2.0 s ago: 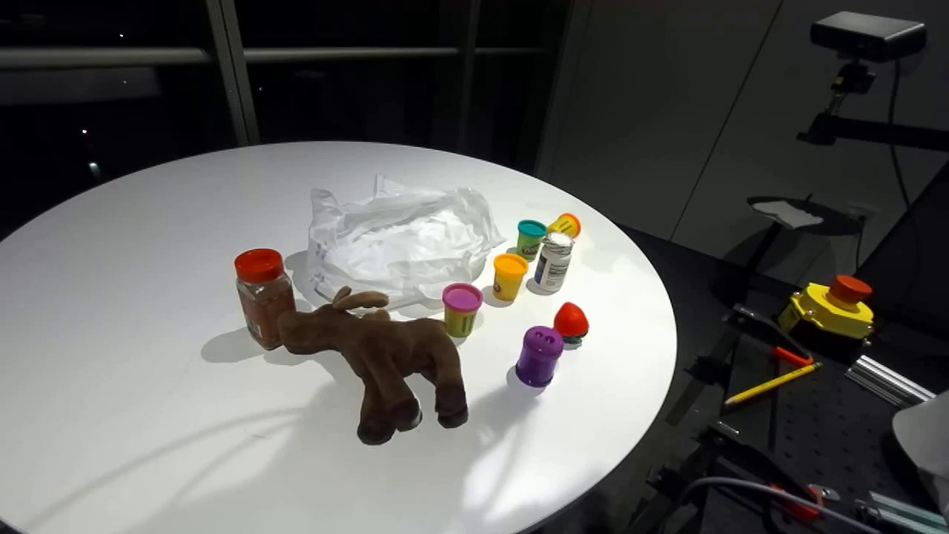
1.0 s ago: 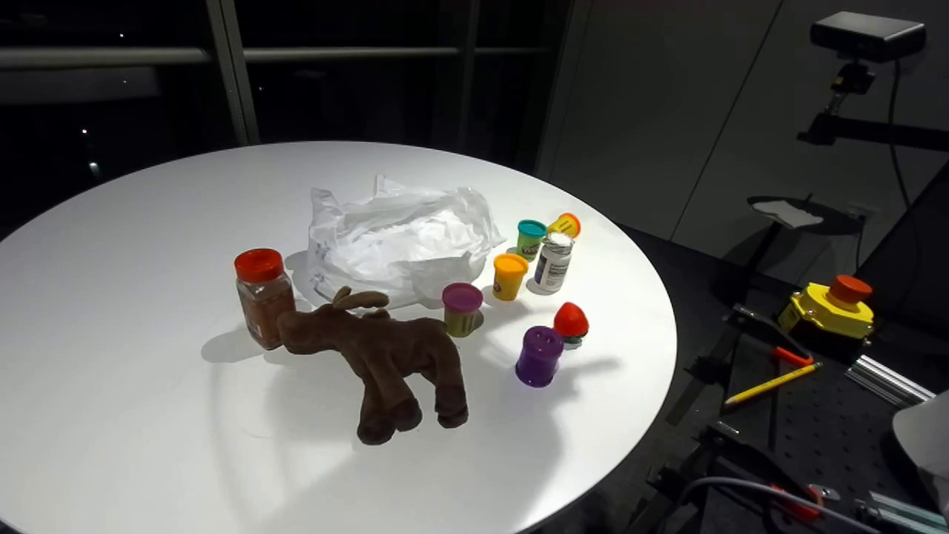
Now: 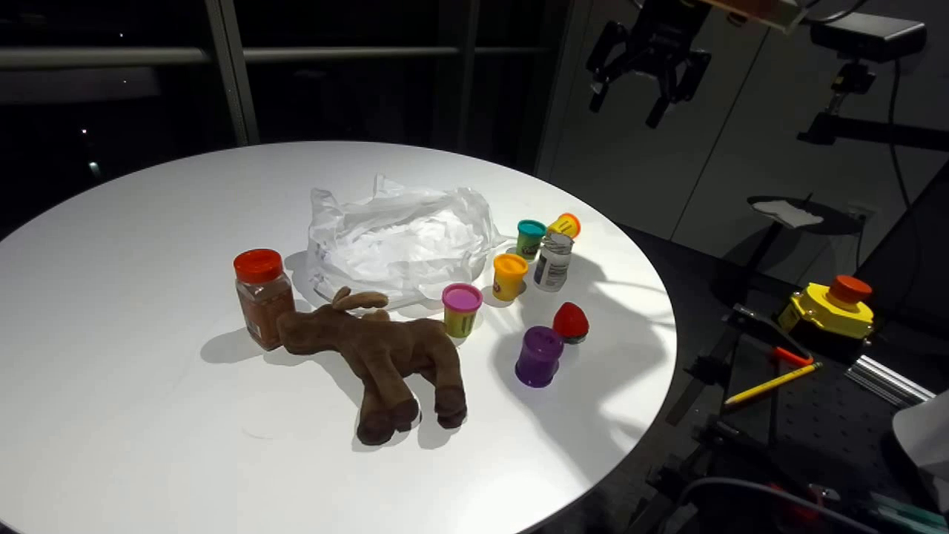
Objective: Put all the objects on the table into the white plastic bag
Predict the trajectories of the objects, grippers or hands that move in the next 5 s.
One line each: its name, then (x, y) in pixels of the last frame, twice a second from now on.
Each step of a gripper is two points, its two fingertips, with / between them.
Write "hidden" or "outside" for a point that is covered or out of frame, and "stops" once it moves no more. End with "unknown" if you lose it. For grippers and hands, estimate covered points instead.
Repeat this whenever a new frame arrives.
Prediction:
yellow play-doh tub with red-orange lid: (564, 228) (564, 228) (564, 228) (564, 228) (564, 228) (564, 228) (564, 229) (566, 230) (556, 219) (531, 193) (489, 200)
gripper: (648, 126)/(596, 114) (648, 181)/(595, 170) (648, 196)/(594, 185) (648, 197)/(594, 187) (623, 198)/(573, 183) (608, 218)/(561, 205) (594, 229)/(550, 217) (580, 238)/(554, 230) (578, 237)/(556, 231) (546, 199)/(523, 191) (504, 201)/(480, 195)

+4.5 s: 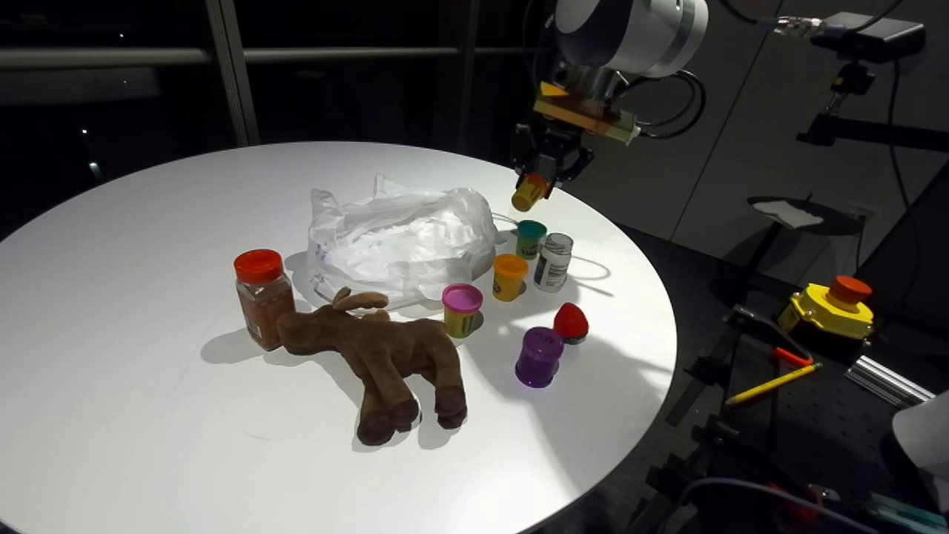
yellow play-doh tub with red-orange lid: (529, 191) (487, 202) (451, 230) stops
play-doh tub with teal lid: (531, 239) (531, 239) (531, 239) (531, 239) (531, 239) (531, 239) (531, 239) (531, 239) (513, 221) (494, 203) (474, 184)
gripper: (543, 196)/(520, 189) (502, 204)/(477, 198) (467, 226)/(439, 220) (504, 204)/(454, 201) (561, 184)/(509, 196) (573, 199)/(526, 210) (572, 221)/(529, 228) (558, 229)/(516, 236) (545, 237)/(523, 240) (531, 208)/(509, 210) (488, 184)/(462, 184)

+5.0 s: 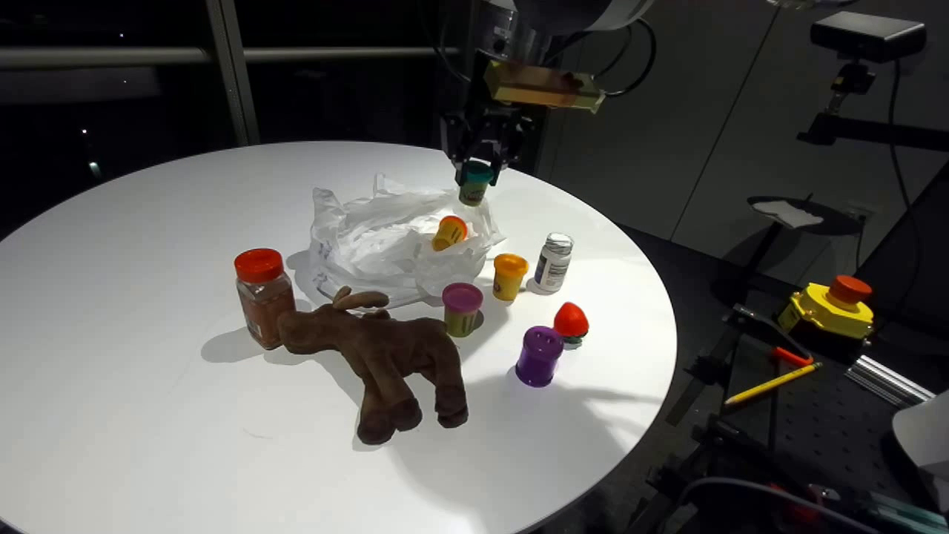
play-doh tub with teal lid: (474, 184) (440, 202) (419, 215) stops
gripper: (488, 184)/(462, 184) (455, 204)/(430, 205) (432, 216)/(407, 218) (436, 189)/(387, 191) (501, 163)/(448, 165) (588, 195)/(536, 200) (609, 216)/(562, 223) (602, 232)/(559, 237) (589, 238)/(546, 243) (568, 246)/(545, 249) (555, 242)/(551, 242)

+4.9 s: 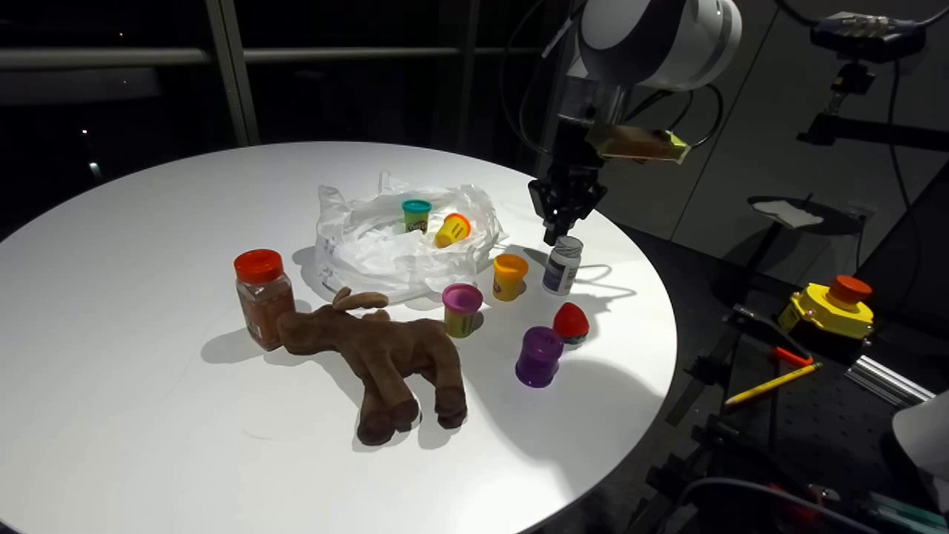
white pill bottle: (562, 266) (562, 266) (562, 266) (562, 266) (562, 264) (551, 249) (516, 209) (469, 181) (438, 216) (429, 227) (426, 230)
gripper: (556, 243)/(551, 244) (563, 235)/(538, 237) (581, 235)/(533, 237) (597, 248)/(546, 250) (591, 256)/(555, 258) (578, 251)/(553, 251) (538, 205)/(512, 204) (487, 173)/(459, 172) (455, 210)/(428, 209) (444, 224)/(416, 224) (454, 198)/(398, 195)

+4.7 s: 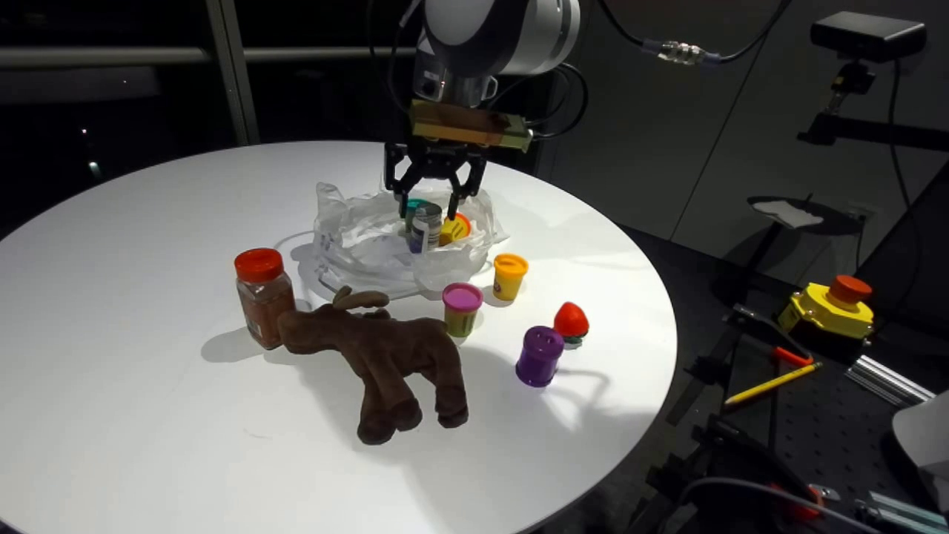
yellow play-doh tub with light orange lid: (509, 276) (509, 276) (509, 276) (509, 276) (509, 276) (509, 276) (511, 274) (514, 269) (502, 246) (467, 200) (423, 183)
gripper: (448, 218)/(405, 216) (476, 193)/(419, 192) (543, 221)/(489, 231) (557, 243)/(514, 258) (553, 253)/(514, 266) (541, 267)/(504, 281) (519, 273)/(489, 284) (511, 271)/(497, 276) (505, 252)/(490, 258) (468, 199)/(449, 202) (421, 181)/(400, 179)

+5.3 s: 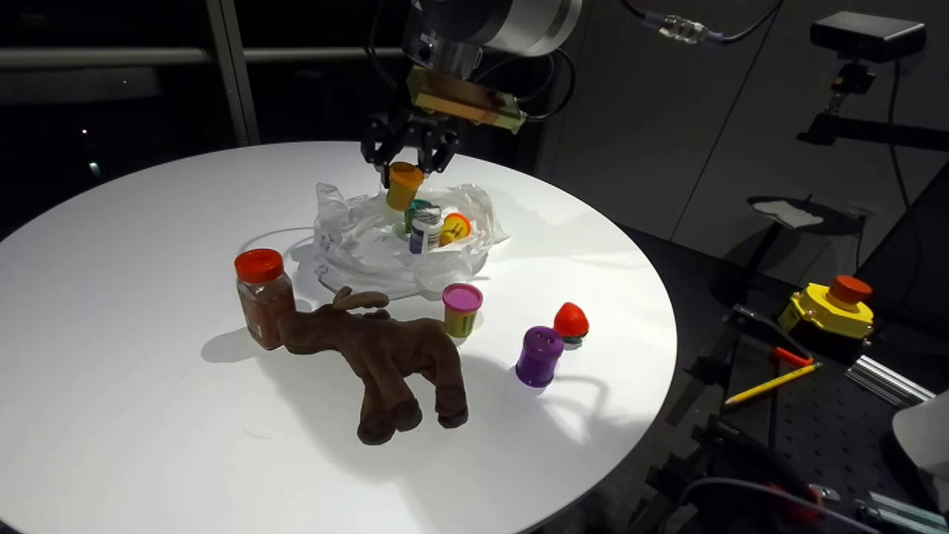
yellow play-doh tub with light orange lid: (403, 185) (395, 219) (390, 231) stops
gripper: (407, 191)/(387, 189) (395, 221)/(375, 222) (385, 185)/(333, 180) (424, 134)/(368, 132) (512, 158)/(457, 158) (593, 235)/(539, 244) (591, 232)/(537, 241) (584, 238)/(531, 249) (536, 249)/(484, 264) (500, 278)/(447, 295) (482, 287)/(434, 303)

